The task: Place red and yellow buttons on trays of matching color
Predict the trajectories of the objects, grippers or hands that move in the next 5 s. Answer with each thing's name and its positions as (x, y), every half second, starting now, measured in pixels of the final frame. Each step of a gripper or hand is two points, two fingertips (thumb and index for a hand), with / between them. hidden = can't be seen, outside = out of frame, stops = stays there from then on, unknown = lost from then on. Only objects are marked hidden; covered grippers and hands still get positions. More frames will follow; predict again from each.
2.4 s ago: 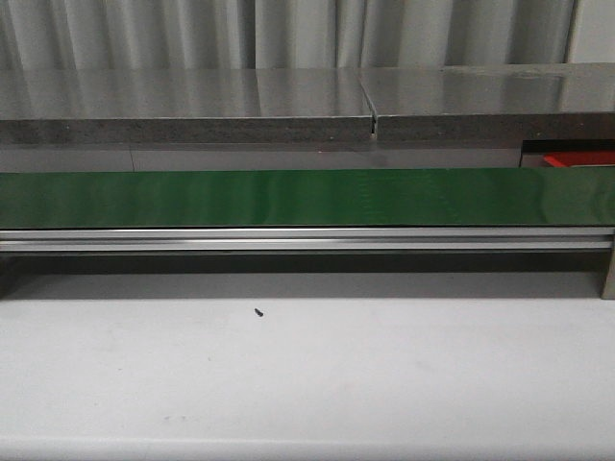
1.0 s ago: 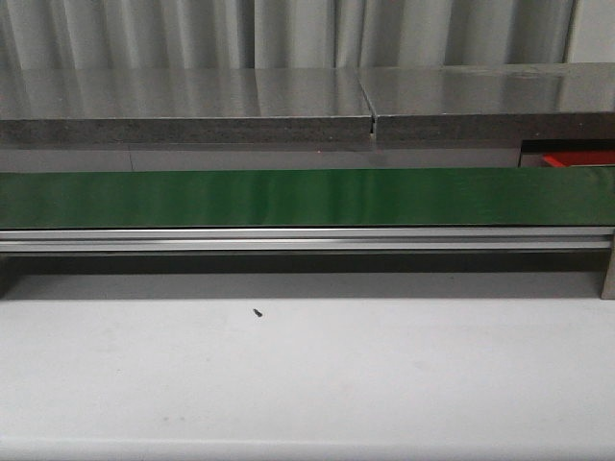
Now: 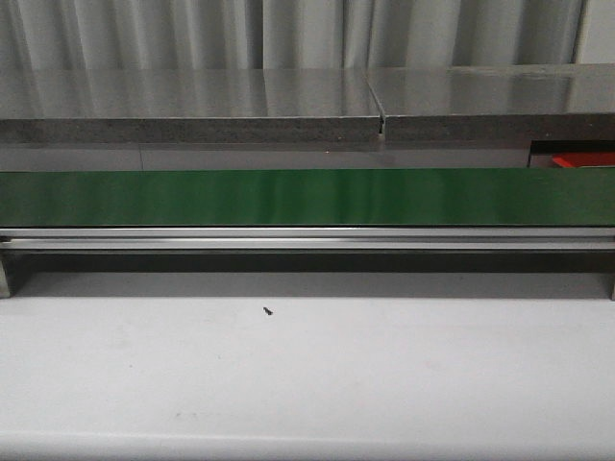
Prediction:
red push button: hidden hidden hidden hidden (1, 181) (16, 165) (51, 164) (87, 164) (127, 164) (171, 164) (211, 163)

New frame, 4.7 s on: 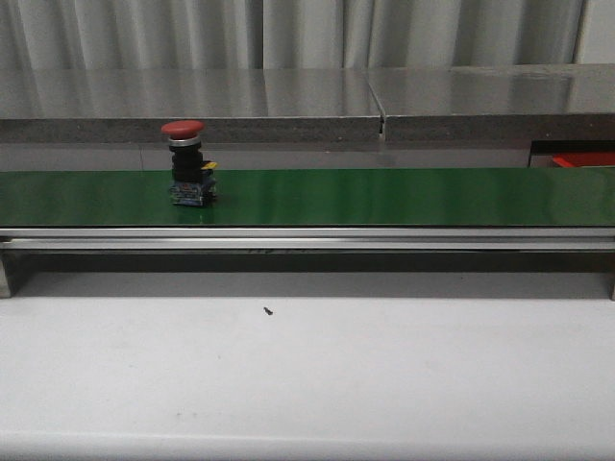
red push button: (189, 163) (225, 163) (260, 163) (296, 163) (335, 163) (375, 162) (413, 162) (451, 161) (496, 137) (542, 107) (588, 77)
yellow push button: hidden hidden hidden hidden (1, 180) (16, 170) (46, 167) (81, 166) (118, 166) (157, 166) (196, 165)
robot's right gripper: outside outside outside outside outside outside outside outside (574, 141)/outside (529, 151)/(575, 142) (560, 106)/(589, 103)

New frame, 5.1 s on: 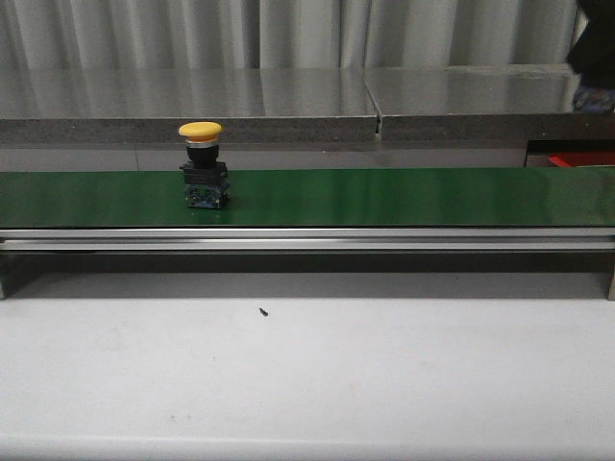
yellow push button: (204, 165) (244, 165) (285, 164) (325, 164) (362, 163) (401, 163) (436, 163) (479, 163) (523, 162) (563, 162) (588, 163)
black-gloved hand: (588, 77)/(572, 61) outside outside outside outside outside outside outside outside (558, 157)/(551, 147) (575, 160)/(562, 150)
robot's right gripper: (597, 68)/outside outside outside outside outside outside outside outside outside (591, 150)/outside (586, 158)/outside

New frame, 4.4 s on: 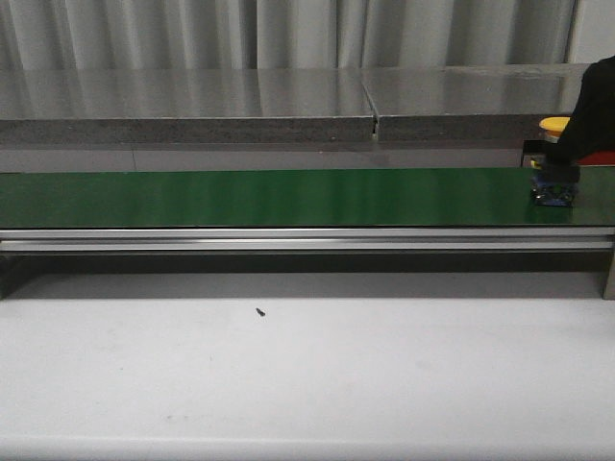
yellow push button: (558, 162) (583, 163) (598, 163) hidden hidden hidden hidden hidden hidden hidden hidden
black-gloved hand: (554, 157)/(549, 146) (572, 160)/(560, 149) (582, 161)/(567, 151) outside outside outside outside outside outside outside outside
robot's right gripper: (592, 155)/outside (585, 160)/outside (600, 142)/outside outside outside outside outside outside outside outside outside

